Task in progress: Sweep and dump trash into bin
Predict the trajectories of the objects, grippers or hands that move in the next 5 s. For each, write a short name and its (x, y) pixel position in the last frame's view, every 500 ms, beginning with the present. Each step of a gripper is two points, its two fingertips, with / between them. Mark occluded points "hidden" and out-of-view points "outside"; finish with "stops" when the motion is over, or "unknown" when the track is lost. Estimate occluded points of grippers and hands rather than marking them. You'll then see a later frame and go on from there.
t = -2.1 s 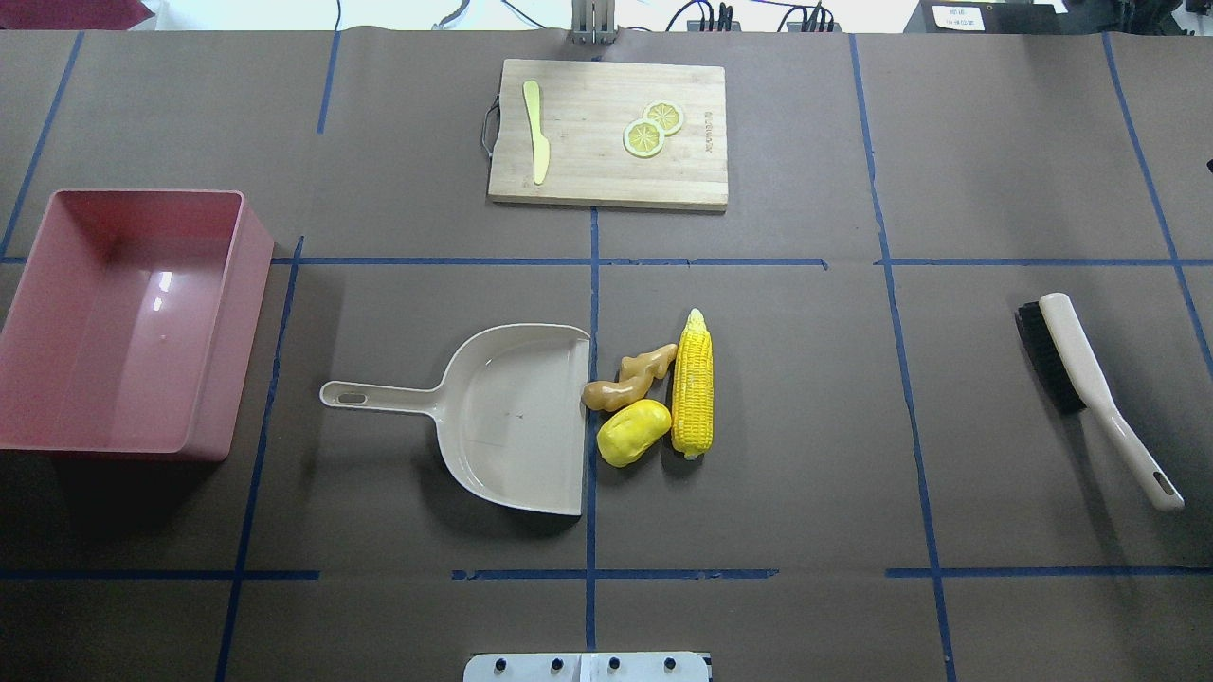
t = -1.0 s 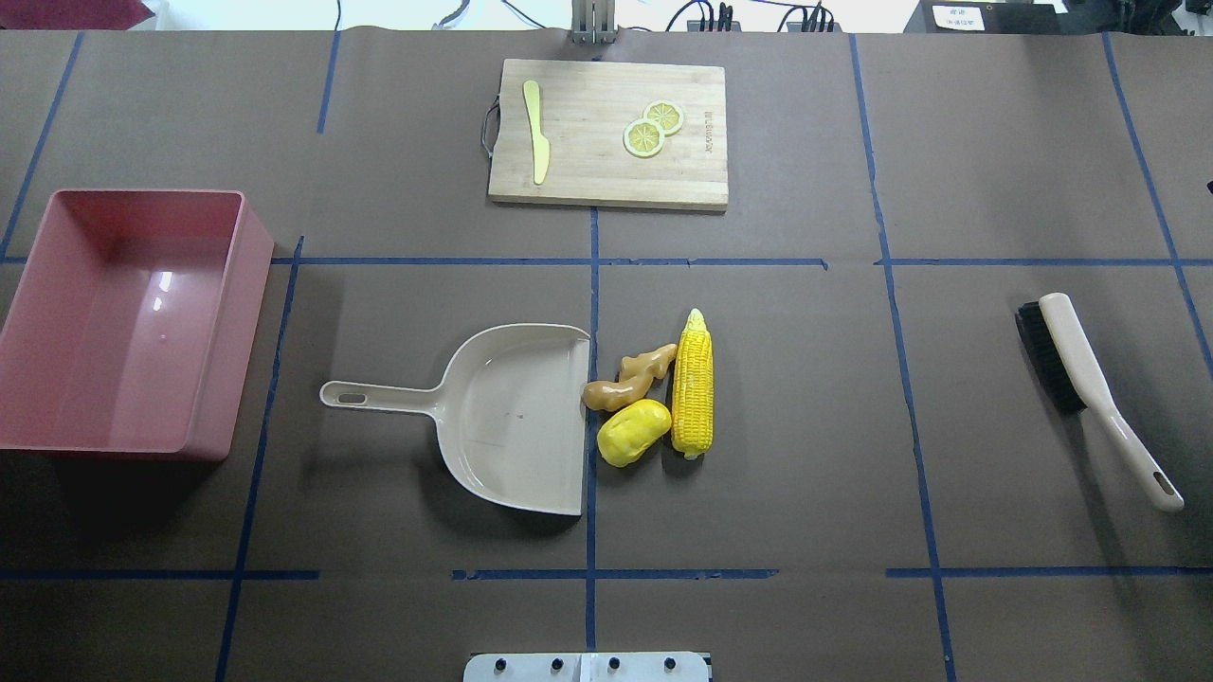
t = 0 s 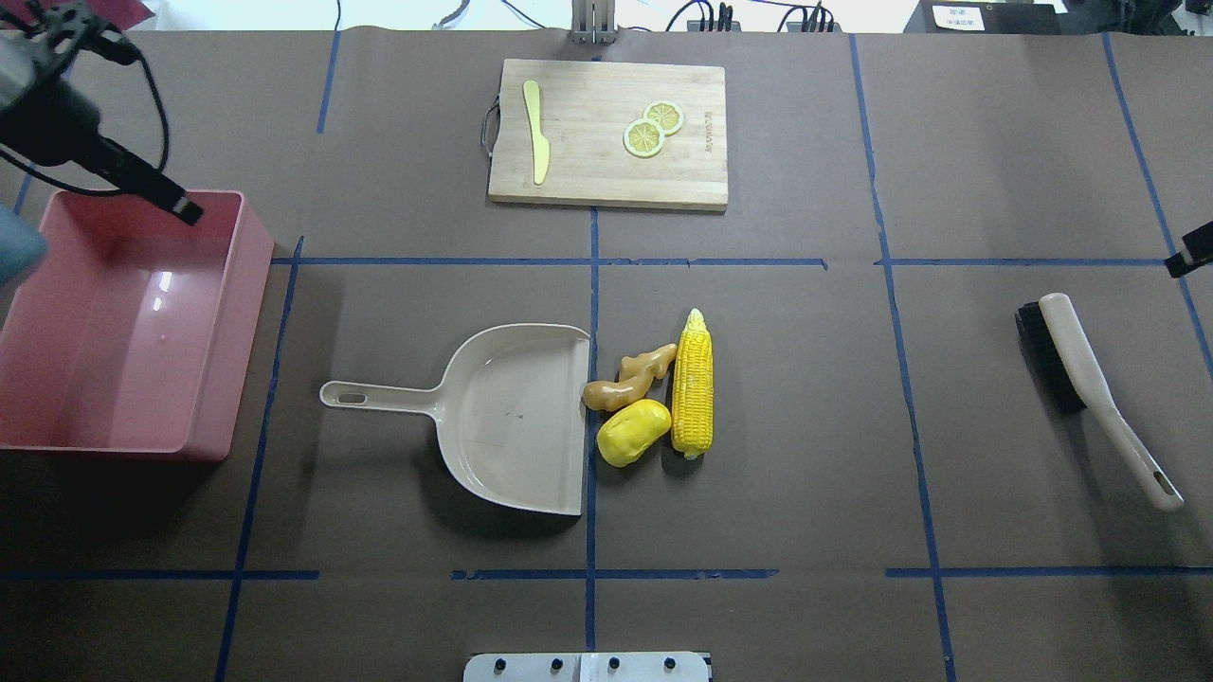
beige dustpan: (493, 415) (493, 415) (493, 415) (493, 415) (493, 415) (493, 415) (493, 415) (493, 415) (495, 382) (497, 377) (507, 377)
hand brush with black bristles: (1092, 390) (1092, 390) (1092, 390) (1088, 386) (1080, 377) (1015, 359) (943, 362) (880, 373) (843, 384) (816, 391) (766, 404)
robot's left gripper: (146, 197)/(193, 223) (286, 216)/(325, 253) (319, 231)/(357, 274) (331, 242)/(367, 286) (361, 274)/(386, 328) (382, 311)/(388, 377) (392, 355)/(388, 422) (395, 371)/(391, 435) (399, 380)/(398, 411) (401, 375)/(400, 400) (411, 376)/(410, 401)
robot's right gripper: (1181, 272)/outside (1125, 362)/(1196, 359) (1114, 421)/(1185, 419) (1107, 462)/(1172, 456) (1108, 455)/(1128, 453) (1039, 430)/(1058, 426) (954, 434)/(973, 430) (892, 450)/(912, 448) (848, 458)/(869, 457) (818, 466)/(839, 465) (761, 484)/(782, 484)

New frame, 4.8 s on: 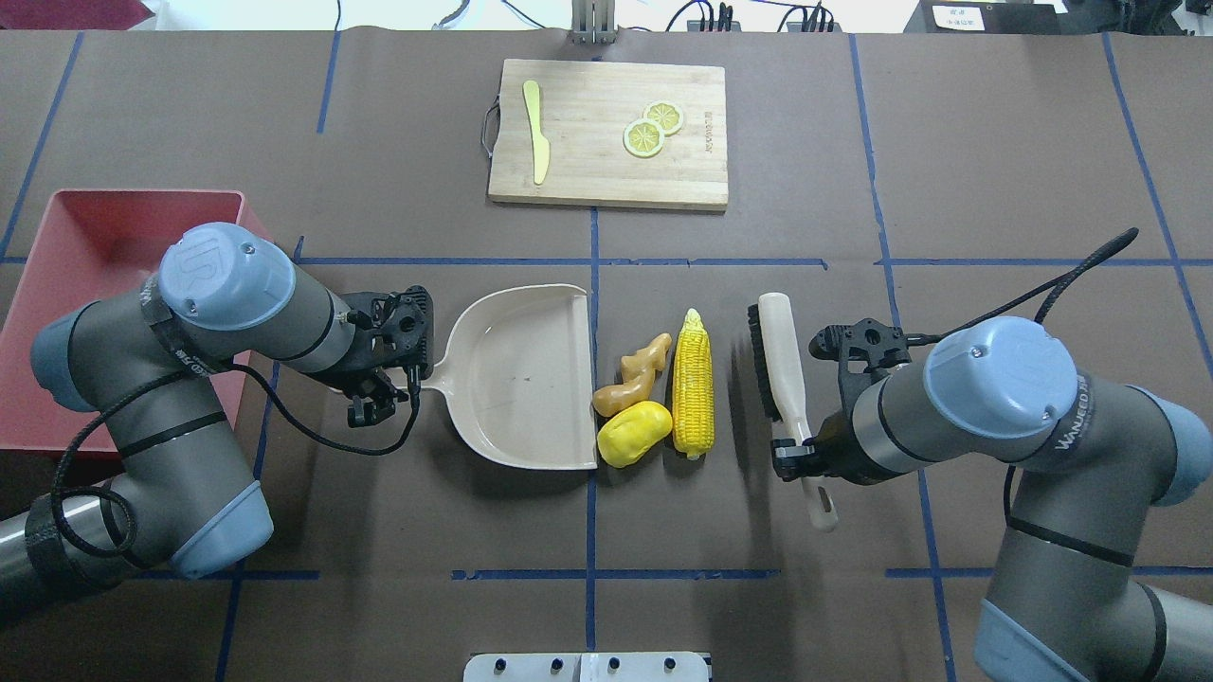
beige dustpan: (500, 377) (514, 377) (531, 381) (552, 388) (556, 385) (563, 377) (582, 358) (540, 266) (467, 173) (288, 161) (109, 149)
hand brush with black bristles: (788, 400) (740, 409) (701, 412) (668, 410) (654, 402) (666, 382) (714, 328) (827, 271) (937, 222) (952, 228) (968, 233)
yellow corn cob: (694, 386) (683, 385) (658, 384) (625, 383) (614, 376) (625, 368) (645, 350) (600, 262) (522, 173) (334, 165) (147, 157)
tan ginger root: (635, 377) (635, 369) (613, 364) (576, 361) (564, 354) (572, 349) (585, 331) (535, 247) (455, 160) (272, 140) (90, 119)
yellow toy potato: (633, 432) (633, 433) (616, 433) (587, 432) (579, 426) (587, 419) (608, 401) (565, 310) (487, 218) (294, 209) (100, 200)
robot's left gripper: (405, 376)/(404, 401) (420, 373)/(419, 399) (447, 380)/(447, 406) (466, 386)/(466, 412) (473, 382)/(473, 407) (478, 382)/(479, 407) (497, 374)/(500, 399) (496, 336)/(503, 360) (359, 211)/(367, 232) (100, 163)/(106, 184) outside
robot's right gripper: (788, 476)/(809, 475) (734, 487)/(756, 486) (688, 489)/(710, 490) (653, 487)/(675, 488) (642, 479)/(664, 480) (651, 457)/(674, 459) (694, 413)/(718, 417) (809, 318)/(834, 327) (928, 306)/(953, 312) (965, 319)/(990, 323) (964, 317)/(989, 320)

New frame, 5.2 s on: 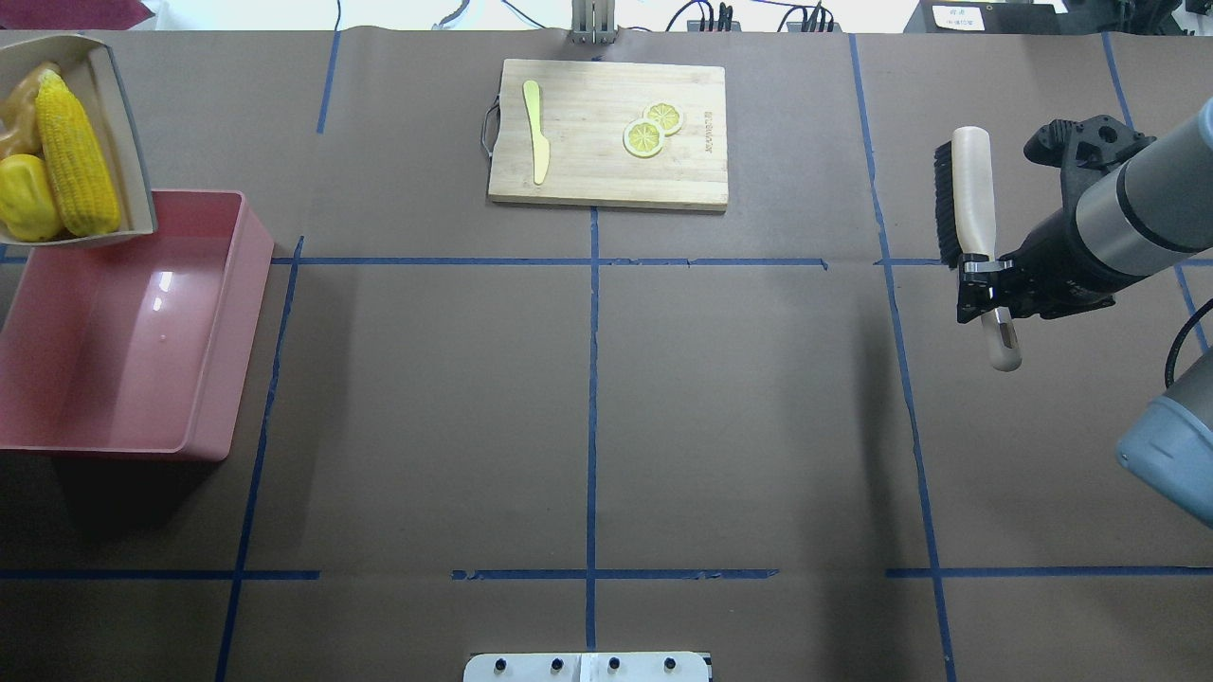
beige dustpan: (42, 144) (35, 153) (29, 152) (28, 133) (79, 121) (218, 137) (383, 318) (447, 384) (481, 406) (490, 400) (492, 399)
hand brush with black bristles: (974, 235) (973, 237) (972, 239) (972, 241) (974, 242) (977, 246) (981, 253) (984, 264) (980, 274) (972, 277) (992, 291)
yellow corn cob: (76, 153) (94, 197) (136, 245) (210, 291) (210, 294) (210, 296) (210, 296) (210, 296) hidden hidden hidden
tan ginger root: (21, 112) (37, 132) (83, 180) (173, 268) (167, 277) (167, 277) (167, 277) hidden hidden hidden hidden
yellow toy potato: (27, 197) (15, 207) (53, 255) (168, 363) (171, 376) (171, 377) (171, 377) hidden hidden hidden hidden
robot's left gripper: outside outside outside outside outside (100, 117)/(99, 148) (284, 297)/(279, 324) (358, 384)/(353, 411) (388, 382)/(384, 408) (402, 377)/(398, 402) (355, 302)/(351, 359)
robot's right gripper: (964, 316)/(989, 319) (964, 317)/(989, 320) (963, 319)/(988, 323) (963, 320)/(988, 324) (965, 321)/(989, 325) (968, 324)/(993, 327) (971, 328)/(995, 331) (985, 342)/(1008, 344) (977, 350)/(999, 352) stops

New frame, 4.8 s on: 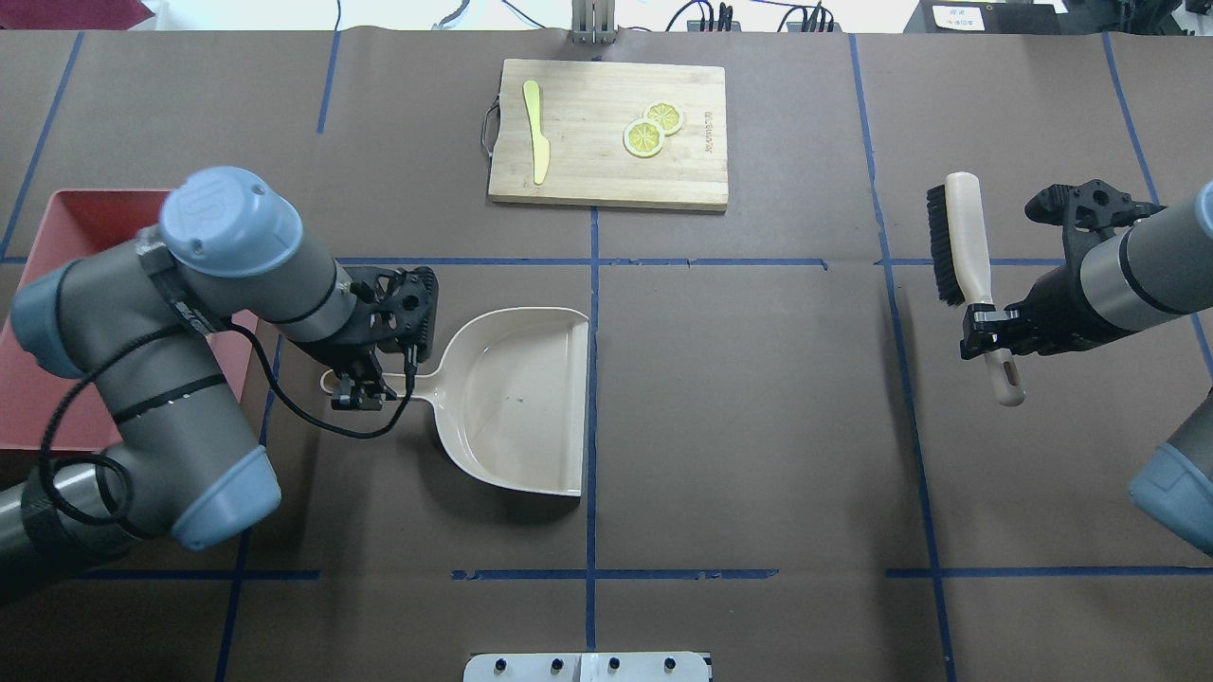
hand brush with black bristles: (970, 277) (1016, 309) (1075, 358) (1105, 393) (1099, 406) stops
robot's left gripper: (396, 360)/(391, 394) (226, 209)/(236, 282) (7, 149)/(46, 207) outside/(26, 201) outside/(28, 199) outside/(29, 202) outside/(10, 196) outside outside outside outside
robot's right gripper: (968, 353)/(990, 355) (1004, 376)/(1026, 377) (1103, 446)/(1124, 447) (1116, 470)/(1136, 472) (1115, 478)/(1136, 480) (1102, 454)/(1160, 460) (1175, 370)/outside outside outside outside outside

